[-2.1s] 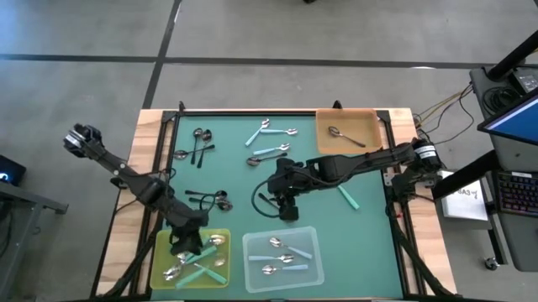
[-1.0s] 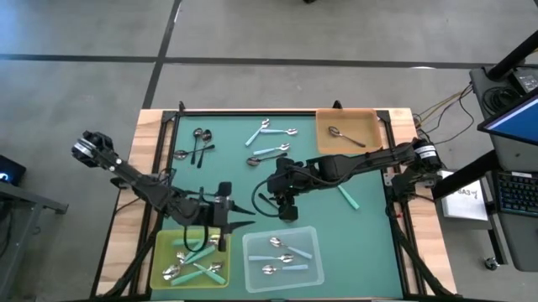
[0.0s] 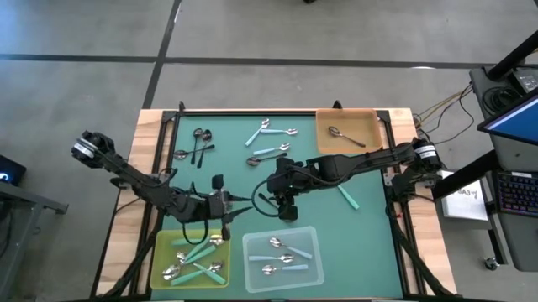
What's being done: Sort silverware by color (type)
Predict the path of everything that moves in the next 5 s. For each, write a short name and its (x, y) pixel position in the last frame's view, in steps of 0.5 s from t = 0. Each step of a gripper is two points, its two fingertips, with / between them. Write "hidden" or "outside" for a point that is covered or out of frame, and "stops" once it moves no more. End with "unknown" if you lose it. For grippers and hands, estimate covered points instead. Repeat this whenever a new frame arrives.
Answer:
black spoon: (207, 194) (207, 194) (207, 194) (207, 194) (208, 192) (214, 180) (220, 169) (229, 159) (234, 158) (237, 158) (239, 158)
robot's left gripper: (252, 200)/(253, 205) (227, 183)/(229, 187) (210, 199)/(210, 203) (206, 190)/(207, 194) (203, 192)/(205, 195) (205, 194)/(205, 194) (220, 168)/(220, 168) (232, 160)/(232, 160) (236, 159)/(236, 159) (241, 160)/(241, 160) (242, 160)/(242, 160)
robot's right gripper: (270, 198)/(270, 191) (270, 198)/(269, 191) (270, 198)/(270, 191) (270, 198)/(270, 191) (270, 198)/(269, 190) (270, 198)/(269, 191) (267, 198)/(267, 191) (258, 181)/(260, 174) (248, 182)/(250, 176) (246, 168)/(250, 162) (244, 168)/(250, 161)

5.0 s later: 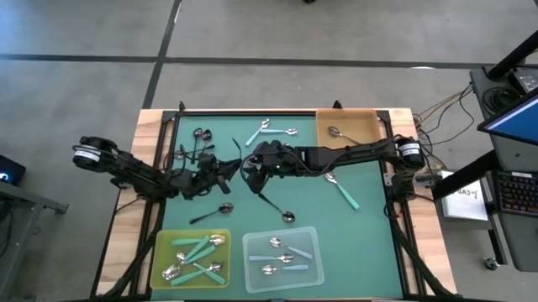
black spoon: (239, 158) (245, 157) (250, 161) hidden hidden (343, 135) stops
robot's left gripper: (242, 160)/(242, 160) (249, 161)/(249, 161) (250, 163)/(251, 163) (252, 167)/(253, 170) (252, 166)/(252, 169) (251, 165)/(252, 168) (249, 163)/(251, 166) (212, 153)/(216, 155) (199, 149)/(202, 152) stops
robot's right gripper: (244, 168)/(250, 161) (245, 168)/(250, 161) (248, 165)/(248, 165) (293, 135)/(293, 135) (335, 122)/(335, 122) (345, 133)/(345, 133) (344, 137)/(348, 132) (338, 132)/(342, 128) (331, 129)/(336, 124) stops

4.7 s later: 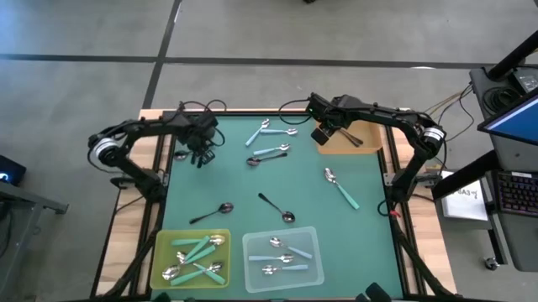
black spoon: (193, 151) (194, 152) (208, 138) (235, 145) (250, 151) (259, 152) (265, 149) (288, 138) hidden (346, 136) (345, 136)
robot's left gripper: (198, 148)/(200, 150) (199, 147)/(199, 147) (212, 136)/(212, 136) (237, 139)/(237, 139) (253, 145)/(253, 145) (262, 145)/(262, 145) (261, 146)/(262, 147) (259, 148)/(261, 151) (255, 151)/(257, 154) (231, 154)/(233, 157) (204, 145)/(208, 147)
robot's right gripper: (328, 127)/(333, 123) (328, 127)/(332, 123) (286, 135)/(289, 131) (253, 156)/(256, 152) (252, 159)/(256, 153) (254, 158)/(256, 155) (258, 154)/(258, 154) (300, 129)/(300, 129) (341, 126)/(341, 126) (344, 132)/(347, 130) (331, 126)/(335, 124)

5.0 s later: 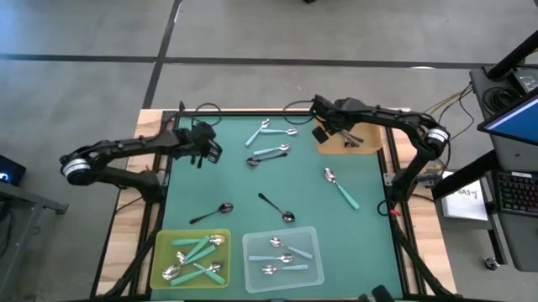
black spoon: (203, 148) (203, 148) (205, 148) (223, 145) (240, 143) (255, 145) (264, 148) (268, 147) (296, 135) (330, 120) (340, 127)
robot's left gripper: (204, 145)/(208, 147) (202, 150)/(206, 151) (204, 152)/(205, 153) (215, 146)/(215, 146) (243, 145)/(243, 145) (258, 149)/(258, 149) (267, 151)/(267, 151) (268, 149)/(268, 149) (266, 155)/(267, 157) (264, 157)/(266, 159) (251, 163)/(253, 165)
robot's right gripper: (331, 126)/(335, 124) (311, 124)/(314, 121) (304, 133)/(307, 130) (282, 145)/(283, 143) (263, 148)/(265, 145) (261, 141)/(264, 137) (262, 139)/(266, 135) (265, 136)/(266, 136) (291, 118)/(291, 118) (333, 116)/(333, 116) (339, 118)/(342, 114)

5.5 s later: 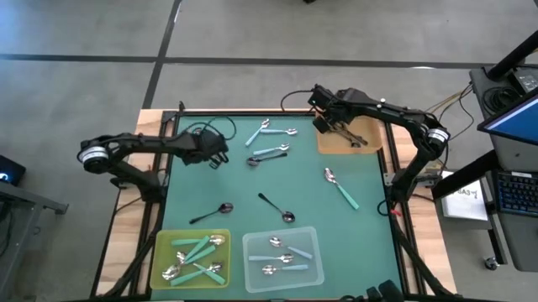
black spoon: (193, 144) (192, 144) (197, 144) (203, 144) (226, 145) (248, 146) (256, 144) (264, 139) (283, 127) (313, 123) (343, 128)
robot's left gripper: (201, 147)/(204, 148) (191, 144)/(194, 145) (189, 149)/(191, 149) (199, 149)/(199, 149) (232, 147)/(232, 147) (249, 151)/(249, 151) (257, 151)/(257, 151) (258, 151)/(258, 151) (261, 156)/(262, 158) (260, 157)/(261, 159) (259, 161)/(260, 163)
robot's right gripper: (333, 114)/(338, 109) (330, 113)/(336, 108) (329, 115)/(334, 110) (309, 129)/(313, 124) (272, 147)/(276, 143) (257, 140)/(262, 136) (257, 137)/(262, 134) (260, 137)/(260, 136) (271, 126)/(271, 126) (319, 110)/(319, 110) (346, 121)/(346, 121)

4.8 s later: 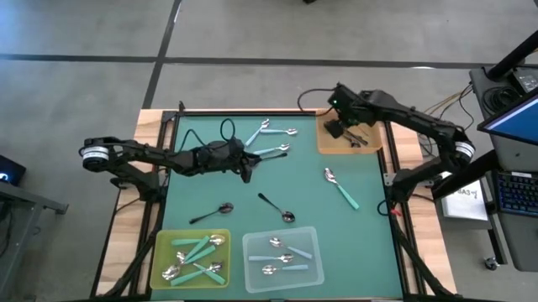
black spoon: (343, 127) (344, 130) (348, 134) stops
blue-handled spoon: (272, 150) (272, 150) (272, 150) (272, 150) (272, 150) (274, 149) (275, 148) (280, 136) (286, 127) (290, 125) (293, 125)
robot's left gripper: (260, 157)/(261, 159) (253, 168)/(254, 170) (262, 160)/(263, 165) (258, 145)/(261, 150) (258, 151)/(260, 156) (256, 154)/(257, 155) (263, 153)/(264, 154) (270, 142)/(271, 143) (276, 134)/(277, 135) (279, 136)/(280, 137) (281, 139)/(284, 142)
robot's right gripper: (345, 118)/(345, 118) (344, 125)/(345, 125) (342, 125)/(347, 121) (342, 126)/(348, 121) (342, 126)/(348, 121) (342, 126)/(347, 122) (337, 127)/(341, 123) (298, 137)/(301, 135) (288, 125)/(290, 124) (289, 120)/(291, 120) (290, 120)/(290, 120)

